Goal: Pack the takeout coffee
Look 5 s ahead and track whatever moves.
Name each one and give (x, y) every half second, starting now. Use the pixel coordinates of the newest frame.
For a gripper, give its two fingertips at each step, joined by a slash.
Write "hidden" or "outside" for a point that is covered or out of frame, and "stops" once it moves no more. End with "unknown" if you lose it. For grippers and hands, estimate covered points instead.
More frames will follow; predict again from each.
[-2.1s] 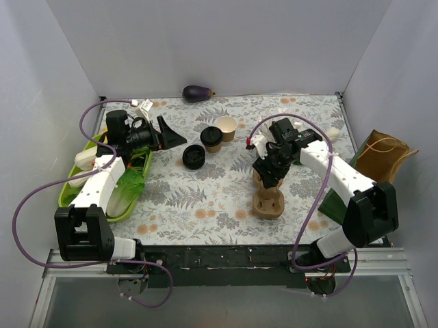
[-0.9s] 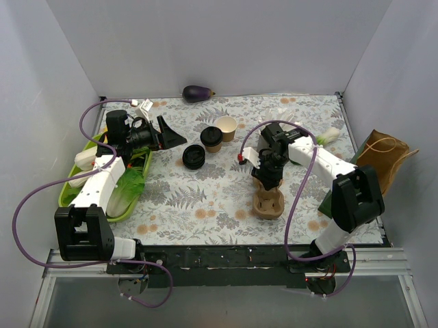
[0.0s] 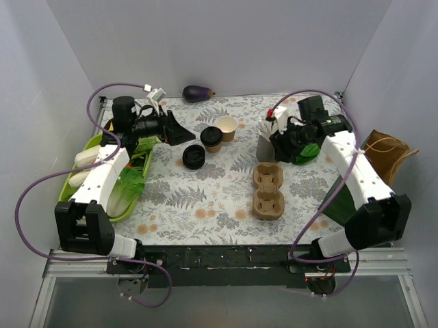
upper cardboard cup carrier: (268, 191) (268, 191) (270, 191) (279, 191) (279, 191) (279, 191) (279, 191) (279, 191) (279, 189) (283, 179) (283, 178)
lower cardboard cup carrier: (268, 193) (268, 193) (269, 193) (278, 193) (278, 193) (278, 193) (278, 193) (278, 193) (278, 191) (281, 183) (281, 184)
robot's left gripper: (186, 130)/(196, 136) (203, 129)/(213, 136) (200, 133)/(212, 141) (200, 132)/(212, 140) (200, 135)/(212, 142) (200, 136)/(212, 142) (200, 138)/(212, 144) stops
robot's right gripper: (275, 160)/(281, 151) (270, 190)/(280, 185) (257, 202)/(269, 198) (271, 191)/(288, 186) (277, 192)/(283, 182) (281, 195)/(285, 183) (279, 194)/(284, 184) (279, 194)/(282, 187) (281, 189)/(283, 183) (283, 182)/(285, 177) (283, 183)/(285, 177)

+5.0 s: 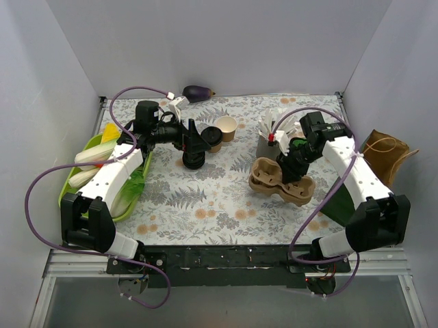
upper cardboard cup carrier: (283, 178) (283, 180) (272, 174) (273, 162) (273, 182) (276, 191) (276, 191) (276, 191) (276, 191) (276, 189) (277, 182)
lower cardboard cup carrier: (281, 184) (282, 186) (270, 179) (270, 169) (272, 184) (275, 193) (275, 193) (275, 193) (275, 193) (276, 191) (277, 184)
robot's right gripper: (283, 182)/(285, 176) (283, 184)/(285, 178) (274, 180)/(276, 174) (273, 163)/(277, 158) (280, 177)/(281, 176) (283, 189)/(285, 186) (276, 192)/(279, 184) (273, 191)/(277, 182) (271, 193)/(276, 183) (272, 190)/(274, 185) (273, 175)/(275, 170)

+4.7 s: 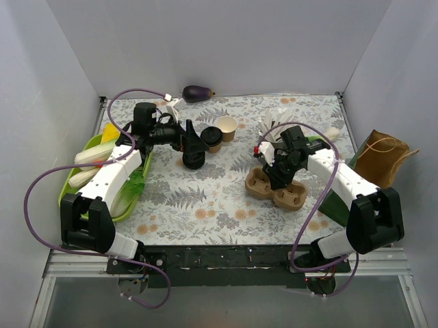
upper cardboard cup carrier: (276, 188) (278, 178) (278, 171) (282, 169) (289, 174) (276, 169) (234, 177) (191, 202) (180, 220) stops
lower cardboard cup carrier: (276, 190) (277, 180) (277, 173) (281, 175) (285, 197) (285, 197) (285, 197) (285, 197) (285, 197) (285, 197) (286, 193)
robot's left gripper: (197, 142)/(209, 147) (189, 138)/(200, 138) (190, 137)/(201, 138) (191, 137)/(202, 138) (192, 137)/(202, 137) (191, 132)/(201, 134) (176, 109)/(192, 113) (140, 72)/(165, 73) (138, 72)/(164, 74) (151, 78)/(174, 86) (167, 84)/(184, 92)
robot's right gripper: (272, 187)/(275, 182) (276, 184)/(279, 179) (277, 173)/(280, 168) (278, 170)/(282, 166) (287, 175)/(290, 171) (272, 172)/(274, 167) (235, 181)/(235, 175) (178, 208)/(177, 202) (177, 228)/(177, 214) (237, 207)/(237, 197) (291, 230)/(291, 226)

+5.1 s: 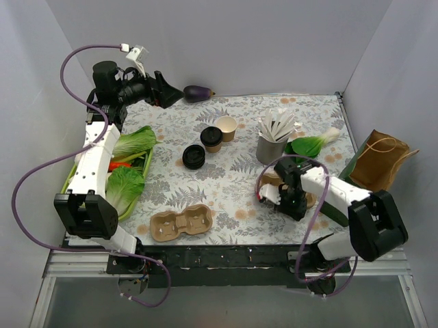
lower cardboard cup carrier: (287, 192) (284, 186) (284, 181) (295, 171) (302, 165) stops
green paper bag: (365, 178) (365, 178) (365, 178) (365, 178) (365, 178) (365, 178) (365, 178) (365, 178) (365, 178) (362, 178) (352, 174)
bok choy: (311, 146) (311, 146) (311, 145) (317, 137) (320, 131) stops
grey holder with white straws: (273, 140) (273, 140) (273, 140) (273, 139) (274, 136) (276, 133) (276, 130) stops
robot's left gripper: (168, 86)/(184, 93) (169, 85)/(184, 91) (169, 87)/(184, 95) (169, 87)/(184, 96) (173, 105)/(187, 112) (174, 119)/(187, 125) (173, 124)/(187, 131) (176, 125)/(188, 131) (197, 124)/(207, 131) (202, 121)/(211, 128) (203, 128)/(212, 135)
robot's right gripper: (297, 220)/(298, 216) (299, 198)/(300, 196) (274, 216)/(273, 213) (273, 193)/(273, 192) (266, 186)/(266, 181) (263, 172)/(263, 170) (279, 154)/(279, 153) (266, 163)/(269, 151) (338, 133)/(351, 127) (376, 146)/(391, 146) (365, 149)/(368, 150)

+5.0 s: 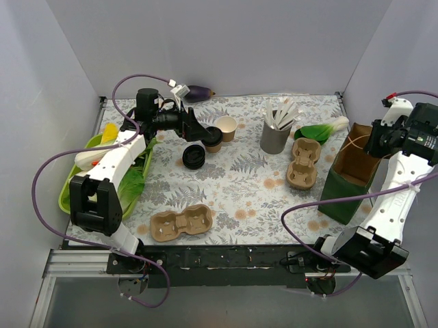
green paper bag: (351, 174) (370, 176) (371, 189) (345, 164) (308, 163) (267, 168) (276, 173) (277, 171) stops
robot's left gripper: (203, 128)/(212, 135) (203, 129)/(213, 136) (206, 125)/(215, 132) (201, 119)/(214, 127) (189, 110)/(207, 118) (184, 113)/(203, 122) (186, 114)/(204, 125) (194, 124)/(208, 136) (197, 128)/(209, 139) (198, 129)/(211, 140) (196, 137)/(207, 150)
robot's right gripper: (365, 149)/(367, 149) (384, 120)/(384, 120) (379, 99)/(379, 99) (346, 96)/(346, 96) (273, 103)/(273, 103) (253, 130)/(253, 130) (245, 134)/(252, 122) (265, 133)/(273, 120) (282, 142)/(290, 125) (291, 158)/(302, 146) (299, 150)/(308, 140)

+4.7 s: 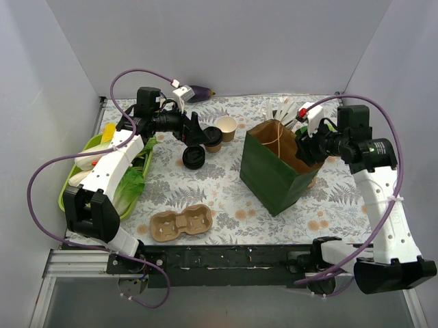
robot's left gripper: (198, 130)/(211, 140) (188, 160)/(194, 178) (181, 173)/(187, 193) (177, 182)/(181, 204) (173, 202)/(174, 223) (176, 208)/(176, 222) (178, 214)/(179, 225) (181, 213)/(181, 224) (184, 217)/(184, 227) stops
robot's right gripper: (296, 155)/(306, 145) (304, 161)/(313, 151) (294, 160)/(302, 151) (295, 151)/(295, 151) stops

